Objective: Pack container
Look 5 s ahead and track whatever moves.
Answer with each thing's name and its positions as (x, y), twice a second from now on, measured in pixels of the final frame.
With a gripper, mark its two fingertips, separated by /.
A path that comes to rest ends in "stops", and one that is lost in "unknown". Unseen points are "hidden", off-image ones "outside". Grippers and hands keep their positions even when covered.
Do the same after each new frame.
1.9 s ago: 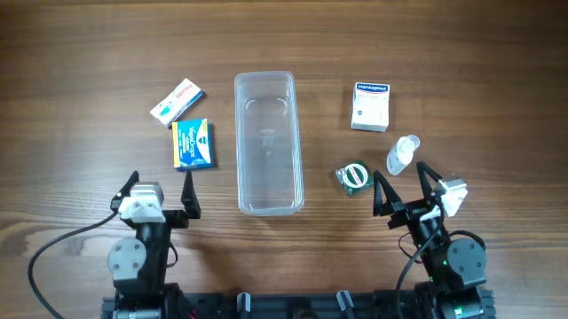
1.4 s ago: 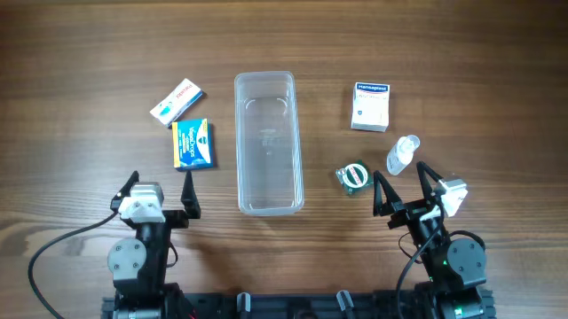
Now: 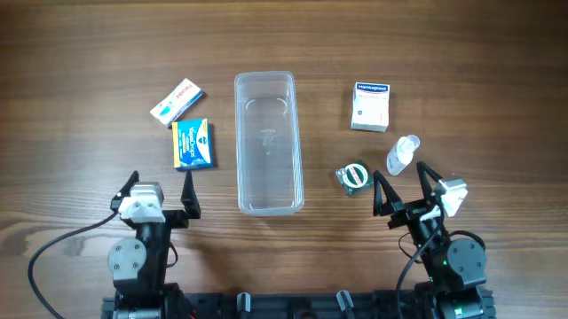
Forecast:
right gripper: (376, 172)/(420, 162) (377, 171)/(420, 162) (379, 168)/(423, 160) (389, 154)/(438, 152) (383, 133)/(436, 135) (371, 104)/(421, 108) (362, 86)/(408, 90) (357, 86)/(402, 90) (355, 93)/(398, 96) (352, 99)/(395, 102) (351, 105)/(393, 106)

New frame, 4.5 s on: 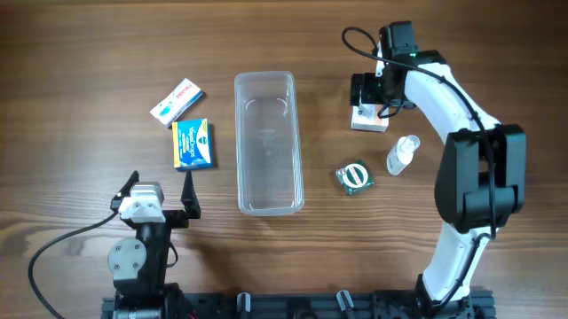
white Hansaplast box: (371, 106) (371, 106) (372, 106) (375, 107) (357, 74) (306, 99) (290, 103) (274, 108) (267, 116) (267, 113) (266, 110)
right gripper: (352, 99)/(395, 102) (351, 105)/(393, 106) (355, 105)/(391, 106) (357, 105)/(393, 106) (337, 74)/(377, 72) (285, 101)/(326, 96) (268, 105)/(310, 101) (251, 109)/(294, 106) (247, 118)/(286, 115) (247, 115)/(285, 112) (246, 112)/(284, 110)

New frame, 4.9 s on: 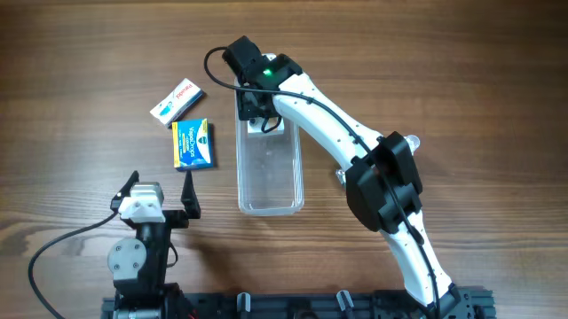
right gripper: (246, 113)/(284, 110) (247, 112)/(285, 109) (246, 116)/(286, 111) (245, 120)/(288, 113) (246, 119)/(288, 113) (248, 119)/(288, 113) (247, 119)/(289, 113) (245, 120)/(289, 113) (245, 118)/(289, 111) (244, 114)/(288, 108) (267, 113)/(308, 106)

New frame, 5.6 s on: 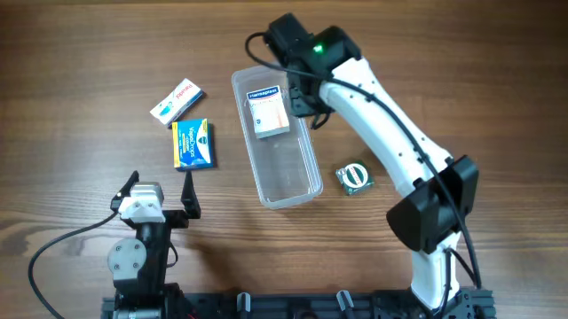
left gripper: (136, 171)/(189, 171) (136, 171)/(189, 171) (136, 171)/(189, 171) (136, 171)/(189, 171) (136, 171)/(189, 171) (136, 171)/(189, 171) (136, 171)/(189, 171) (136, 171)/(189, 171) (135, 170)/(188, 170) (136, 164)/(190, 166) (153, 155)/(206, 166)
right gripper: (295, 112)/(332, 105) (306, 133)/(340, 126) (310, 149)/(339, 142) (302, 158)/(327, 152) (295, 166)/(318, 160) (293, 166)/(319, 159) (343, 122)/(376, 120) (419, 112)/(455, 119) (438, 113)/(475, 122) stops

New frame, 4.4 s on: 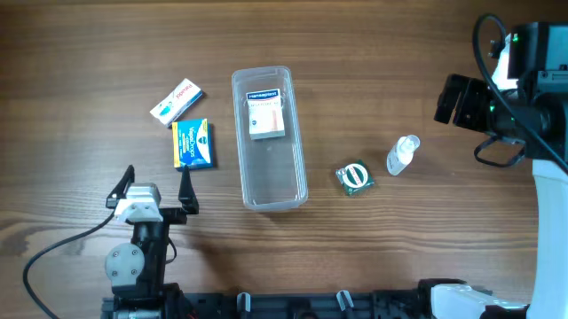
left gripper: (131, 165)/(186, 165) (153, 160)/(206, 172) (153, 133)/(206, 142) (154, 125)/(206, 128) (156, 129)/(208, 126) (161, 136)/(212, 132) (165, 145)/(215, 142) (167, 147)/(216, 144) (168, 146)/(214, 143) (170, 146)/(212, 143) (172, 146)/(209, 143)

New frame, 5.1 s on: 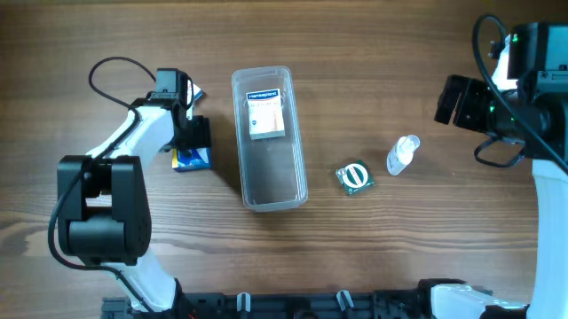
blue and yellow VapoDrops box: (191, 145) (186, 136) (224, 128) (243, 131) (254, 136) (265, 142) stops
left gripper: (172, 146)/(209, 143) (166, 139)/(204, 134) (205, 131)/(240, 124) (224, 134)/(259, 128) (235, 139)/(271, 136) (246, 144)/(283, 143) stops

